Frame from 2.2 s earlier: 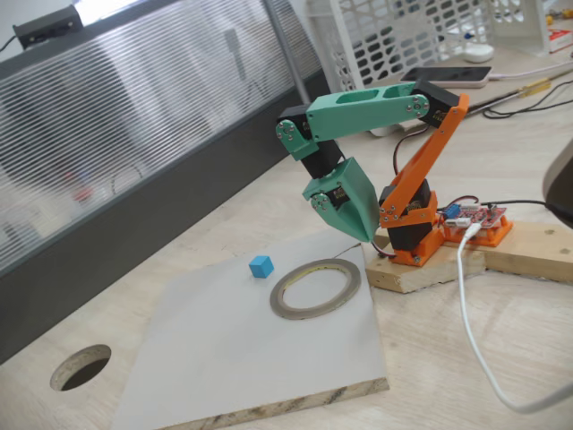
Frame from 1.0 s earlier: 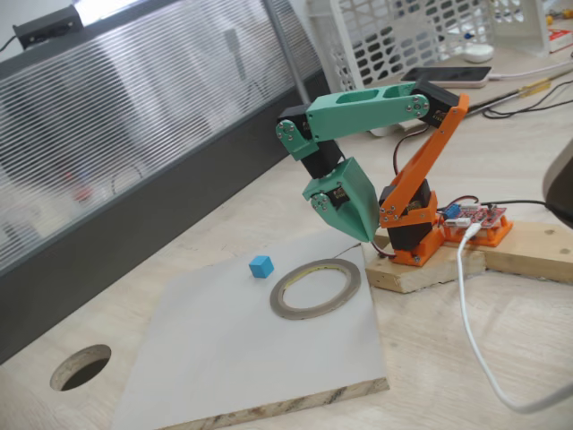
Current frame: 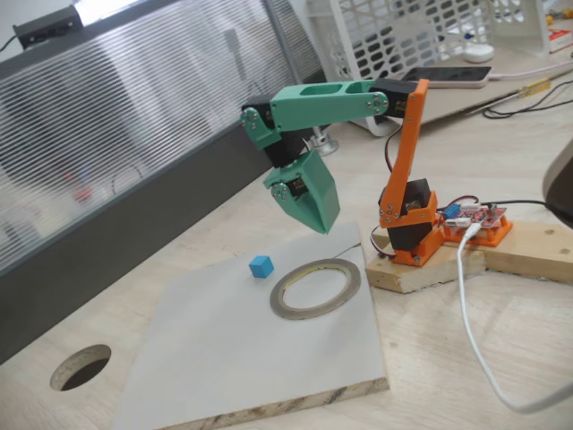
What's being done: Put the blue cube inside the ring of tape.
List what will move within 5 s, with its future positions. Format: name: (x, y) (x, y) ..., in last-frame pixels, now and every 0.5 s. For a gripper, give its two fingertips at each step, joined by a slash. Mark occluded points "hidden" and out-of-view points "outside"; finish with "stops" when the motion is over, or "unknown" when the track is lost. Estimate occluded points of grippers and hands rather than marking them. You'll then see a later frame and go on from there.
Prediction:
green robot gripper: (323, 234)/(327, 233) (309, 237)/(312, 236) (292, 239)/(295, 238) (274, 243)/(277, 242) (253, 254)/(257, 253) (242, 259)/(245, 258) (239, 262)/(243, 262) (239, 263)/(243, 262) (236, 263)/(243, 262) (233, 264)/(243, 262) (212, 261)/(257, 259)

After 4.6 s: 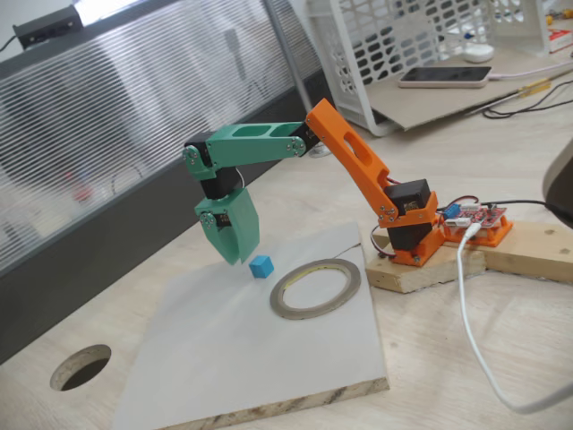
green robot gripper: (233, 264)/(243, 262) (212, 260)/(257, 259) (210, 259)/(259, 258) (209, 258)/(261, 257) (211, 257)/(263, 256) (223, 277)/(271, 272) (228, 274)/(275, 271) (233, 272)/(278, 269) (235, 271)/(280, 268) (235, 271)/(280, 268) (232, 275)/(279, 271)

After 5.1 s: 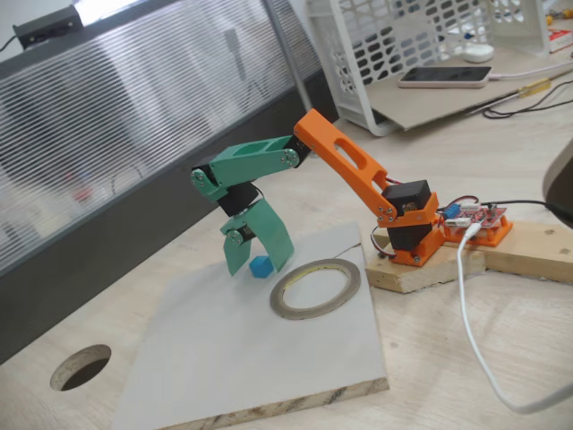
blue cube: (261, 267) (261, 267) (262, 267) (263, 267) (264, 267) (266, 266) (243, 242) (239, 231) (248, 229) (240, 241) (247, 230)
green robot gripper: (232, 276)/(278, 271) (234, 277)/(278, 271) (247, 280)/(278, 271) (241, 280)/(270, 274) (246, 280)/(269, 276) (255, 280)/(271, 277) (232, 255)/(249, 254) (228, 243)/(245, 243) (237, 243)/(254, 241) (230, 255)/(248, 252) (237, 245)/(255, 242)

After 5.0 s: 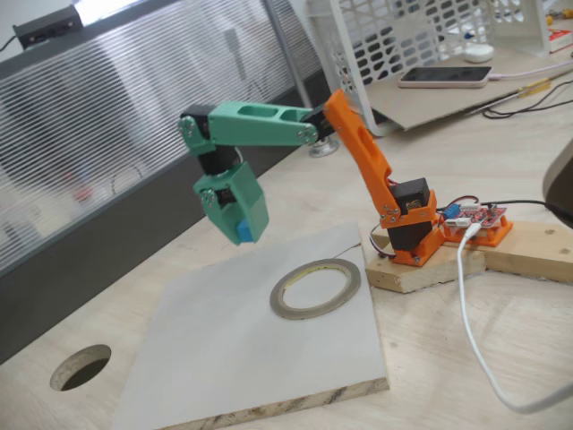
blue cube: (247, 230) (297, 229) (321, 256) (314, 272) (312, 276) (312, 276) (311, 276) (306, 285) stops
green robot gripper: (237, 245)/(255, 242) (290, 245)/(308, 238) (311, 272)/(329, 266) (305, 289)/(324, 284) (304, 292)/(323, 288) (304, 292)/(323, 288) (302, 292)/(322, 288) (289, 294)/(318, 289) (274, 293)/(324, 287) (273, 288)/(323, 282) (268, 264)/(315, 259)

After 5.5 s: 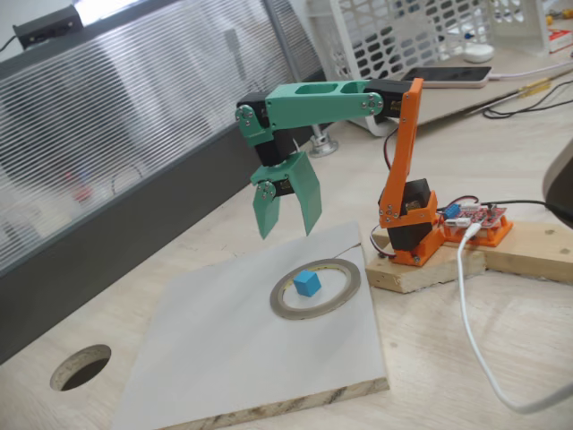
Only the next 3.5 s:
green robot gripper: (263, 239)/(307, 236) (292, 230)/(298, 228) (314, 233)/(318, 232) (353, 243)/(356, 242) (358, 242)/(362, 241) stops

